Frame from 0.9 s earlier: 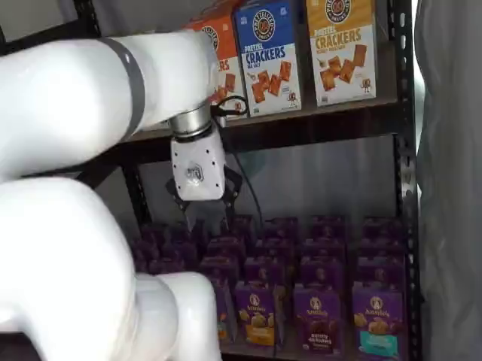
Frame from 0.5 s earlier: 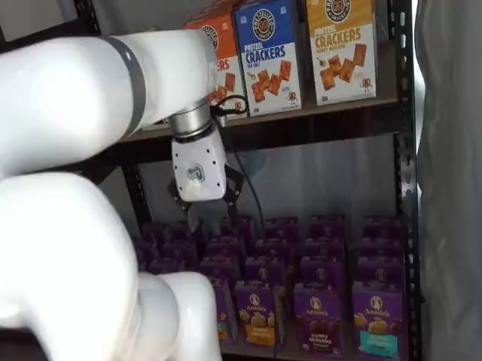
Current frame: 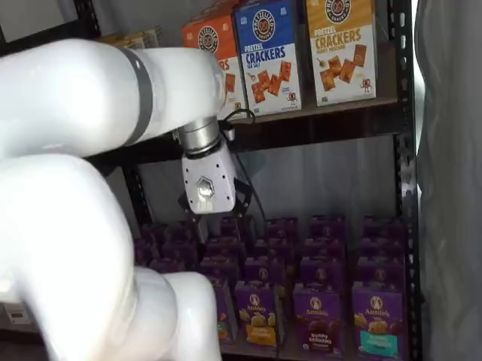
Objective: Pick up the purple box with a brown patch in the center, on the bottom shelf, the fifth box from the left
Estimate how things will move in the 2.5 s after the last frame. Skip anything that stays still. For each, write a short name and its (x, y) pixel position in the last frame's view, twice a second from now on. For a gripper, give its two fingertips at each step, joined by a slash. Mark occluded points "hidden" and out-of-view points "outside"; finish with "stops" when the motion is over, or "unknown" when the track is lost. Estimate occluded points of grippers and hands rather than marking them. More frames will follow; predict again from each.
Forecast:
gripper: (206, 236)/(243, 233) (214, 249)/(249, 247) (228, 269)/(262, 268) (247, 284)/(280, 284) (261, 290)/(292, 290) (268, 287)/(297, 287)

